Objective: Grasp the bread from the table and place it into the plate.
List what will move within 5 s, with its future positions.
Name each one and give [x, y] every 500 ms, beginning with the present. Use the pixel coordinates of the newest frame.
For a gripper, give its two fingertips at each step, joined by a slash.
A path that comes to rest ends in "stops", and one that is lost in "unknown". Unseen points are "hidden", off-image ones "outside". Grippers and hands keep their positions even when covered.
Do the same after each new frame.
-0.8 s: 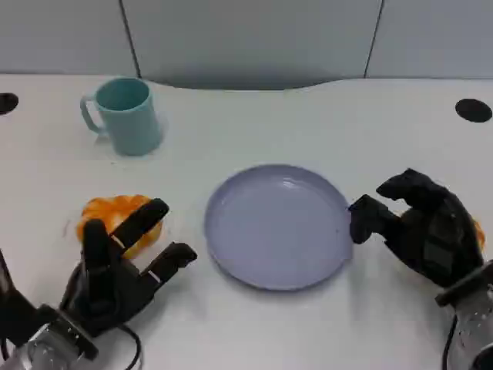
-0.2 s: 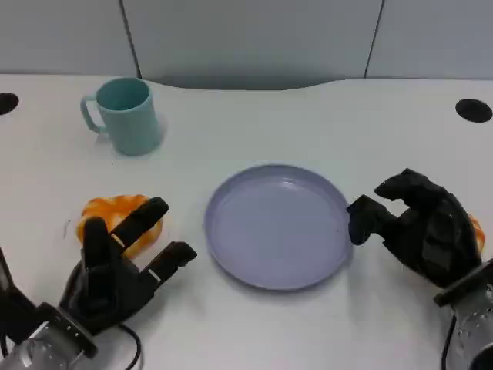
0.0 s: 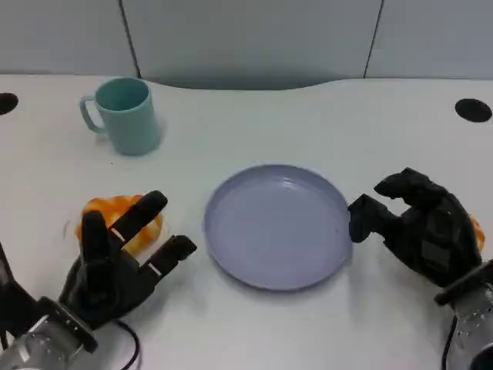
orange striped bread: [120, 227] [120, 227] [120, 227] [120, 227] [120, 227] [118, 225] [104, 211] [94, 179] [111, 125] [163, 105] [246, 143]
left gripper: [92, 214]/[163, 197] [49, 128]/[129, 101] [142, 127]/[174, 96] [134, 169]/[157, 128] [128, 211]/[142, 161] [129, 243]/[138, 191] [118, 230]/[134, 193] [112, 201]/[137, 170] [129, 147]/[157, 118] [184, 130]/[213, 101] [270, 169]/[298, 144]
right gripper: [357, 239]/[376, 189] [353, 231]/[374, 182] [345, 232]/[367, 181] [349, 232]/[370, 180] [352, 232]/[373, 181] [357, 238]/[379, 189] [364, 239]/[386, 191] [359, 236]/[381, 188] [353, 226]/[375, 178] [351, 215]/[374, 168] [355, 206]/[379, 159]

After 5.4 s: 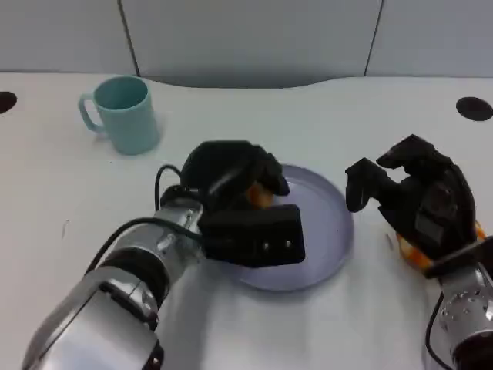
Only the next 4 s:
orange striped bread: [236, 187] [234, 197] [237, 177] [245, 159] [248, 161] [251, 164] stops
purple plate: [278, 227] [282, 206] [289, 190] [297, 198] stops
left gripper: [258, 212]/[286, 192] [258, 226]/[284, 195] [259, 217]/[283, 154] [250, 196]/[270, 120] [228, 173]/[237, 94] [207, 151]/[205, 68] [173, 137]/[191, 87] [134, 157]/[172, 120] [95, 198]/[148, 157]
right gripper: [354, 209]/[378, 162] [347, 215]/[372, 168] [344, 210]/[369, 162] [342, 202]/[367, 154] [338, 197]/[365, 150] [334, 191]/[362, 146] [330, 189]/[361, 145] [339, 194]/[366, 149] [355, 203]/[378, 156]

